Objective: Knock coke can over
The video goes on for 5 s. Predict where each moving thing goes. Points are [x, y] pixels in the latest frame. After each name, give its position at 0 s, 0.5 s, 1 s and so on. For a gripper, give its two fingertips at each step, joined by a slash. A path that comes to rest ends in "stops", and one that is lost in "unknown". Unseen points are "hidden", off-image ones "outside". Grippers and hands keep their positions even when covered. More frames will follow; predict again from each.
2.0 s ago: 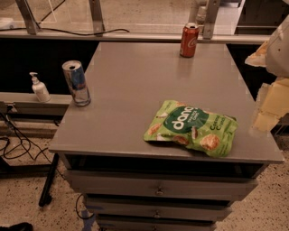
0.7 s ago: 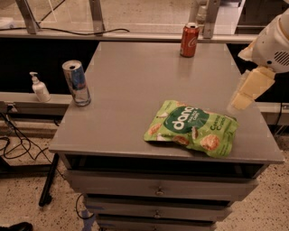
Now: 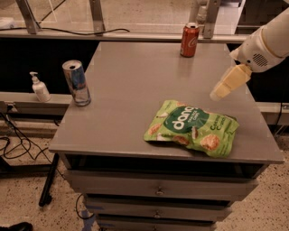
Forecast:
robot gripper: [214, 97]/[231, 55] [209, 93]/[229, 54] [204, 89]/[227, 53] [199, 82]/[223, 53] [196, 78]/[221, 53] [195, 74]/[221, 53] [191, 64]/[219, 48] [186, 52]/[214, 39] [182, 47]/[210, 34] [179, 49]/[206, 36] [177, 50]/[203, 37]

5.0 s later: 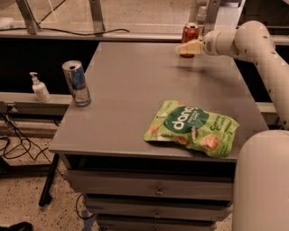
red coke can: [189, 40] [189, 40] [188, 40] [189, 39] [197, 39] [204, 38] [206, 40] [206, 46] [204, 50] [200, 52] [199, 57]
robot gripper: [177, 50]/[203, 37] [177, 47]/[201, 34] [178, 42]/[196, 34] [181, 39]/[193, 34] [189, 40]/[198, 34] [196, 40]/[204, 34] [198, 44]/[206, 36] [199, 52]/[206, 43] [196, 55]/[203, 46] [193, 59]/[200, 49] [192, 64]/[198, 54]

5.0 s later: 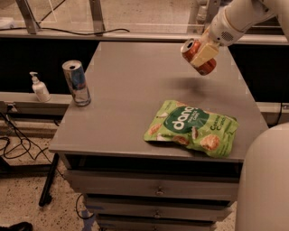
red coke can: [199, 57] [199, 65] [201, 74] [203, 82] [205, 85] [206, 85] [205, 78] stops
robot gripper: [192, 64]/[198, 54] [194, 73]/[199, 62] [197, 83]/[200, 71] [199, 90]/[202, 78] [201, 94]/[203, 81] [203, 98]/[204, 80] [207, 102]/[202, 70] [207, 99]/[202, 66] [206, 90]/[201, 53] [212, 77]/[212, 39] [235, 57]/[247, 22]

